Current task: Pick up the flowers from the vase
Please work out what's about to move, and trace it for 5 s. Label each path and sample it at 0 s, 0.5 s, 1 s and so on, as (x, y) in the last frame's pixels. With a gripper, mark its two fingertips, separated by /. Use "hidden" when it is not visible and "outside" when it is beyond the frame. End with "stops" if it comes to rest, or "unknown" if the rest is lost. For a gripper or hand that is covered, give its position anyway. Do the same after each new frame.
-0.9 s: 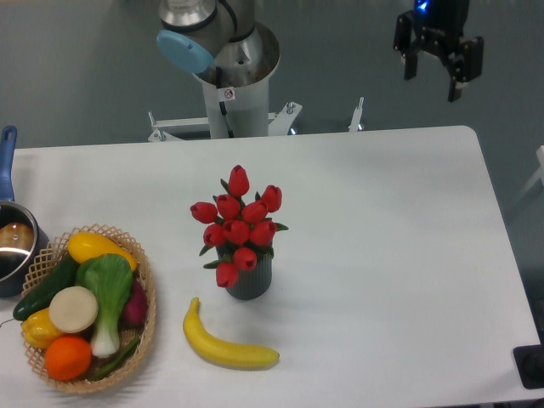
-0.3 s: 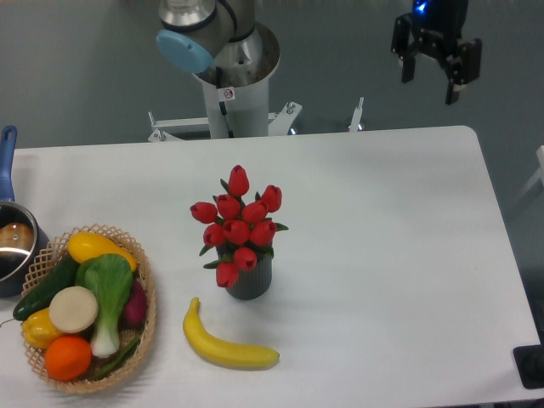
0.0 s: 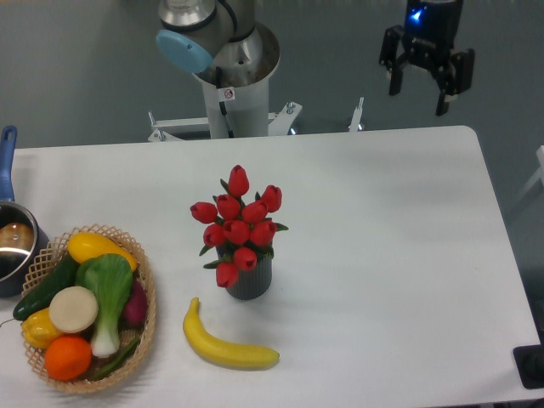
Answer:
gripper: (433, 115)/(390, 96) (417, 134)/(370, 117) (375, 168)/(330, 149) (331, 184)/(288, 160) (296, 200)/(256, 171) (282, 222)/(244, 190) (277, 234)/(241, 201) (264, 245)/(231, 209) (255, 254)/(223, 217) (245, 252)/(225, 228) (248, 252)/(231, 232)

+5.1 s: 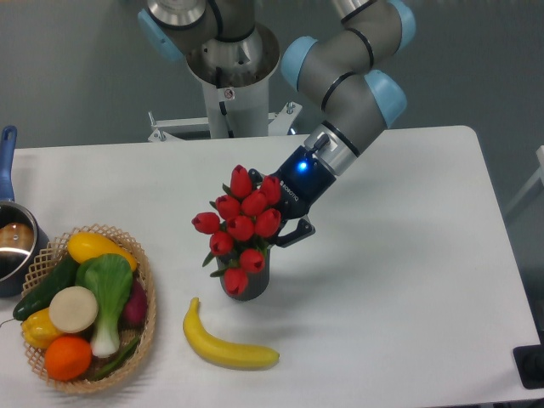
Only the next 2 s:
red tulip bouquet: (241, 228) (238, 206) (239, 178) (255, 147) (330, 132)
gripper: (250, 252)/(232, 232) (249, 238)/(228, 218) (246, 212)/(222, 191) (255, 186)/(226, 164) (334, 172)/(301, 153)

